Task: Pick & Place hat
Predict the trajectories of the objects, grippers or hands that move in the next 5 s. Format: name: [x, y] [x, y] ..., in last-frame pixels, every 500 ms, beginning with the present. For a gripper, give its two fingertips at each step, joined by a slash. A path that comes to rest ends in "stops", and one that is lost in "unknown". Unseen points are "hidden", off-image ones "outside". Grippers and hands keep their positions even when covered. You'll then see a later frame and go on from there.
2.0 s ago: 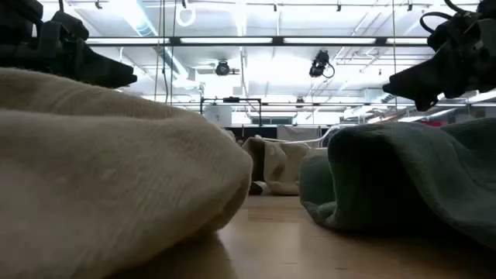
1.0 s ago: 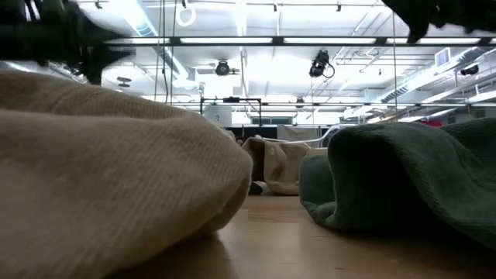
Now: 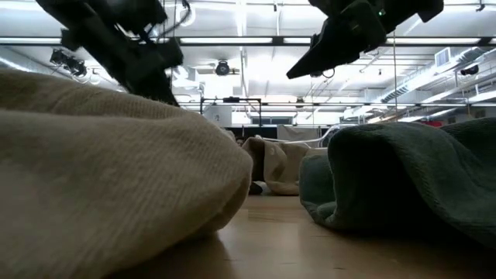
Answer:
dark green hat: [211, 172] [211, 172] [211, 172] [205, 163] [157, 93] [89, 85] hidden hidden hidden hidden hidden
robot's left gripper: [186, 126]/[188, 123] [187, 150]/[189, 150] [188, 149]/[188, 149] [192, 151]/[192, 151] [172, 79]/[172, 79] [121, 84]/[121, 84] [144, 117]/[143, 118] [136, 146]/[134, 148] [149, 126]/[148, 134] [147, 89]/[142, 91] [49, 93]/[37, 90]

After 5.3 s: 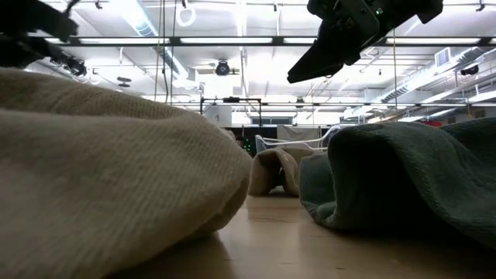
beige twill hat: [97, 172] [97, 172] [102, 172] [148, 171] [159, 170] stops
robot's left gripper: [1, 101]/outside outside outside outside [84, 65]/[84, 65] [112, 81]/[112, 81] [116, 115]/[116, 116] [115, 149]/[115, 149] [99, 150]/[107, 155] [111, 104]/[119, 113] [139, 93]/[149, 101]
robot's right gripper: [289, 75]/[288, 79] [289, 75]/[288, 80] [289, 75]/[288, 80] [289, 75]/[288, 80] [288, 75]/[288, 79] [288, 75]/[288, 79] [289, 75]/[288, 79] [289, 75]/[288, 80] [289, 75]/[288, 80] [287, 48]/[285, 58] [301, 47]/[300, 65]

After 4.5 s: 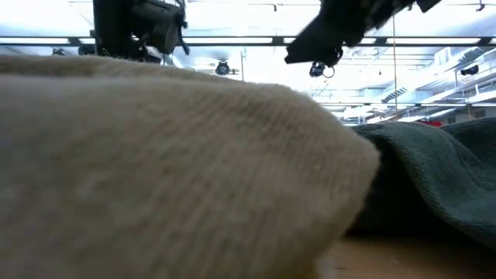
dark green hat: [415, 178] [415, 178] [415, 178] [415, 180] [415, 180] [402, 170] [340, 133] [302, 110] hidden hidden hidden
robot's left gripper: [111, 104]/[119, 113] [139, 93]/[149, 101] [141, 93]/[151, 101] [141, 93]/[151, 101] [141, 93]/[151, 101] [143, 94]/[149, 103] [145, 65]/[147, 68] [179, 38]/[181, 30] [191, 58]/[191, 54] [196, 86]/[197, 87] [193, 90]/[192, 89]
robot's right gripper: [287, 48]/[285, 58] [301, 47]/[300, 65] [426, 90]/[415, 115] [445, 153]/[430, 167] [444, 199]/[437, 200] [408, 124]/[408, 124] [347, 69]/[346, 69] [265, 61]/[265, 61] [222, 89]/[222, 89] [208, 80]/[208, 80] [222, 86]/[222, 86]

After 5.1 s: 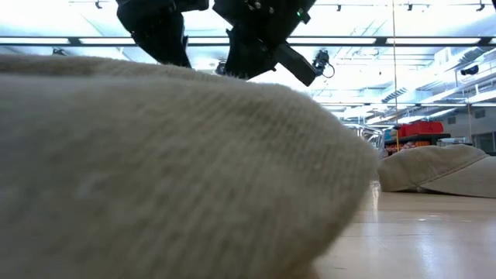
robot's left gripper: [197, 86]/[196, 85] [206, 91]/[206, 91] [205, 94]/[206, 96] [194, 98]/[194, 98] [149, 45]/[150, 45] [121, 94]/[122, 94] [101, 128]/[103, 128] [90, 123]/[100, 124] [120, 98]/[122, 102] [121, 122]/[117, 128] [119, 128]/[119, 129]
robot's right gripper: [223, 87]/[223, 87] [212, 76]/[212, 76] [207, 67]/[207, 67] [218, 76]/[217, 75] [234, 91]/[233, 84] [242, 98]/[241, 92] [244, 99]/[242, 93] [246, 103]/[244, 98] [248, 105]/[246, 99] [242, 104]/[240, 100] [236, 100]/[234, 96]

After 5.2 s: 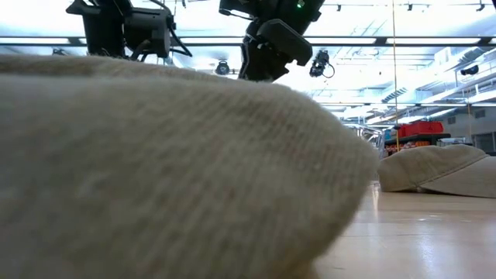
robot's left gripper: [118, 131]/[118, 131] [119, 150]/[119, 150] [114, 152]/[115, 154] [125, 106]/[130, 110] [155, 89]/[154, 90] [158, 112]/[155, 112] [164, 113]/[162, 111] [164, 113]/[162, 111] [170, 109]/[168, 107] stops
robot's right gripper: [236, 100]/[235, 96] [235, 99]/[235, 97] [235, 99]/[235, 97] [235, 100]/[235, 96] [242, 104]/[243, 101] [260, 128]/[259, 126] [243, 139]/[243, 132] [259, 152]/[258, 145] [255, 160]/[255, 155] [251, 134]/[251, 134] [270, 47]/[270, 47]

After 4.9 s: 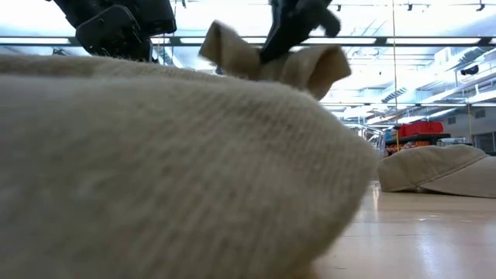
crumpled tan hat: [275, 66] [335, 62] [358, 99] [351, 125] [355, 146] stops
robot's right gripper: [263, 59]/[263, 59] [317, 56]/[316, 56] [325, 84]/[325, 83] [306, 120]/[306, 119] [308, 134]/[302, 130] [321, 119]/[314, 111] [354, 96]/[354, 89] [434, 122]/[441, 119] [468, 166]/[488, 161] [452, 162]/[471, 159] [442, 156]/[443, 156]

